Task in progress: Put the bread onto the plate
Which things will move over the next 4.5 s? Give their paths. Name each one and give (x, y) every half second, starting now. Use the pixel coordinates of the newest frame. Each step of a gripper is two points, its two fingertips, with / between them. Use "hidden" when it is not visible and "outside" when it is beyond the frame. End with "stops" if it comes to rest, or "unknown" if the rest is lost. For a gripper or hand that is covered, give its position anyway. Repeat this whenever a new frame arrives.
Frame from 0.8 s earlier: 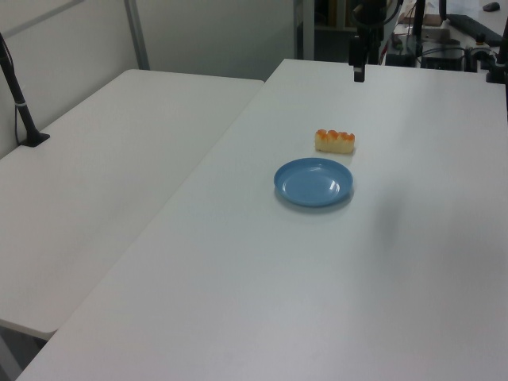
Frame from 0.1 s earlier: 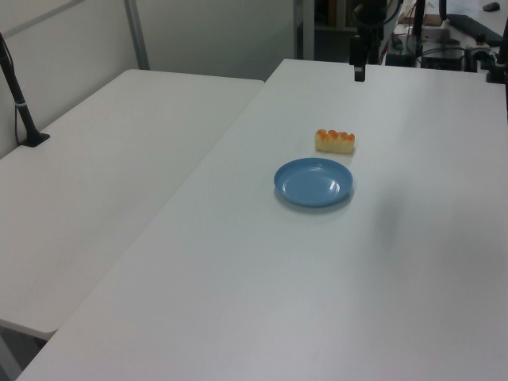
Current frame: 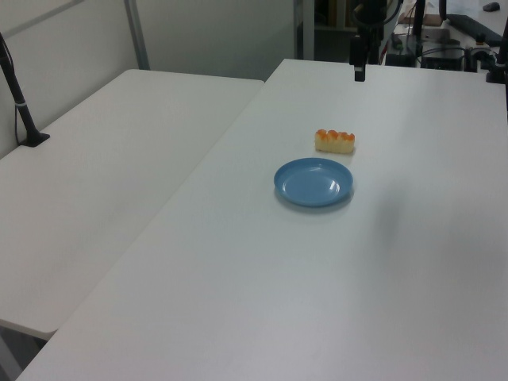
yellow bread with orange top: (335, 141) (335, 141) (335, 141) (333, 141) (331, 140) (329, 136) (317, 144) (308, 160) (309, 172) (311, 173)
gripper: (374, 65)/(361, 81) (376, 62)/(367, 77) (351, 105)/(341, 121) (348, 129)/(339, 145) (341, 132)/(334, 146) (336, 136)/(333, 141) (329, 129)/(326, 135) (313, 163)/(309, 169) (317, 163)/(310, 176) (326, 132)/(315, 151)

